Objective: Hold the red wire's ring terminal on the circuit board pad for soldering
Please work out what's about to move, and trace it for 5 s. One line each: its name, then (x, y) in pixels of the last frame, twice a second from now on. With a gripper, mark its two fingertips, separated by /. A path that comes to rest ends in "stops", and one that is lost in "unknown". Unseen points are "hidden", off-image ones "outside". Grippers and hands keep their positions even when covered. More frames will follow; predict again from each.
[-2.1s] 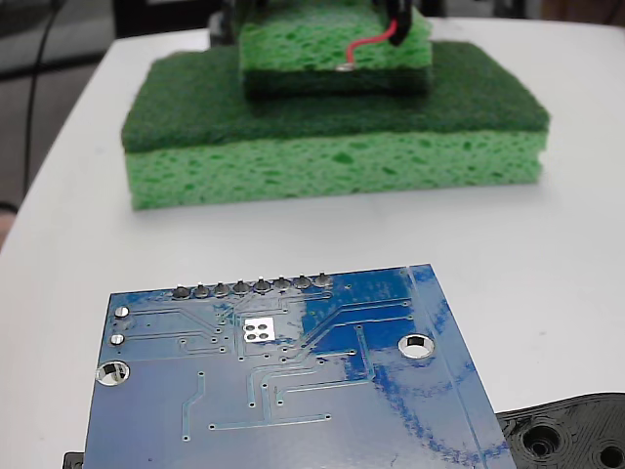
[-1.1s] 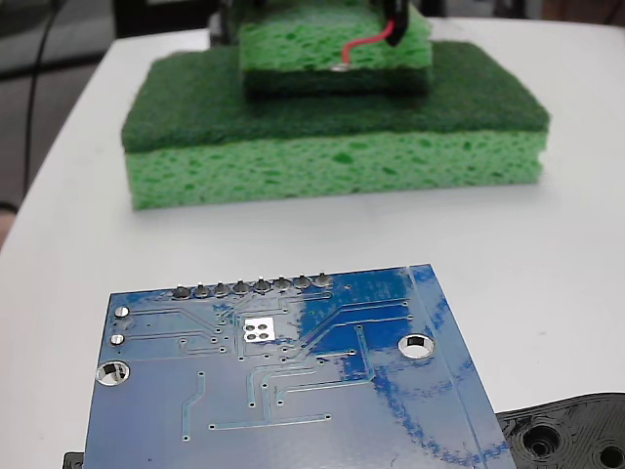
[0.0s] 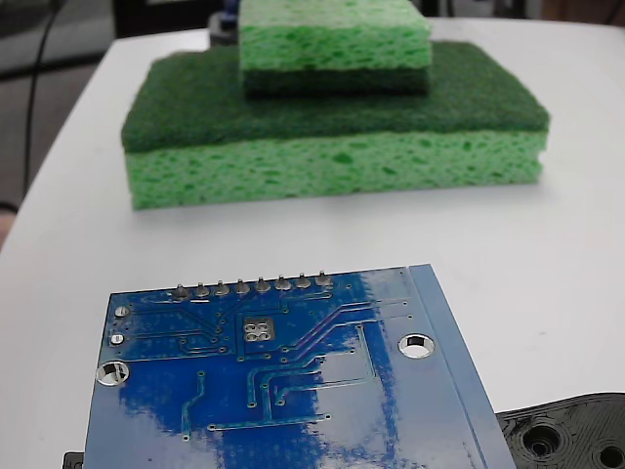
red wire with ring terminal: hidden hidden hidden hidden (296, 199) (289, 210) (282, 221) (273, 237) (271, 249) stops
black robot gripper: outside outside outside outside (43, 234)/(321, 131) (42, 245)/(313, 142) (40, 257)/(306, 154) (39, 271)/(296, 168) (42, 279)/(293, 179) stops

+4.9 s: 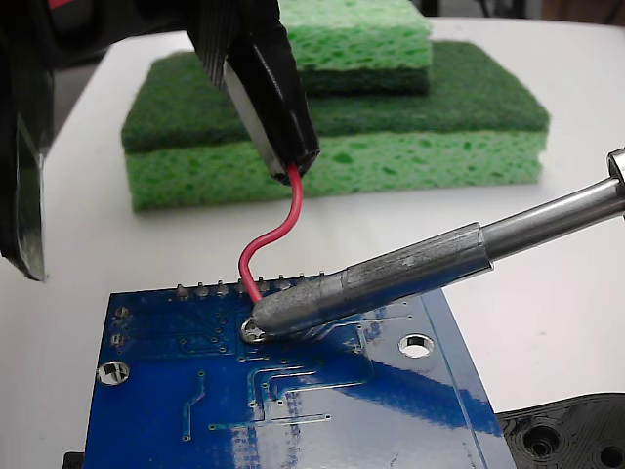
red wire with ring terminal: (269, 248) (270, 248) (270, 247) (284, 146) (261, 96) (271, 77) (319, 56) (367, 36) (378, 33) (367, 38) (363, 38)
black robot gripper: (39, 280)/(291, 179) (41, 279)/(293, 179) (40, 278)/(292, 178) (45, 174)/(318, 98) (63, 108)/(316, 63) (108, 81)/(330, 54) (165, 62)/(364, 44) (222, 42)/(399, 33) (239, 37)/(405, 35) (231, 39)/(396, 40) (228, 39)/(393, 41)

